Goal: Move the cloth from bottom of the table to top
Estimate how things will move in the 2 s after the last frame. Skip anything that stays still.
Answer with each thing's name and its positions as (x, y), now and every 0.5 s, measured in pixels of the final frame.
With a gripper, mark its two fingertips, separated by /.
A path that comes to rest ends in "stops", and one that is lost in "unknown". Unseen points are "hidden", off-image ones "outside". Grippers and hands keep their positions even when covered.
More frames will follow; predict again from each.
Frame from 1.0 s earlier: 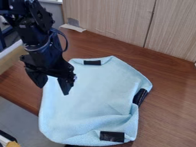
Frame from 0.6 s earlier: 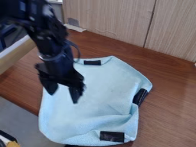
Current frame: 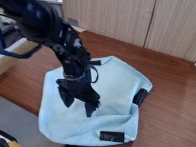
light blue cloth with black tape: (92, 101) (94, 100) (98, 96) (106, 88) (114, 79)
black robot gripper: (68, 107)/(89, 117) (73, 106)/(93, 115) (80, 100)/(99, 109) (91, 89)/(109, 97) (101, 78)/(119, 85)

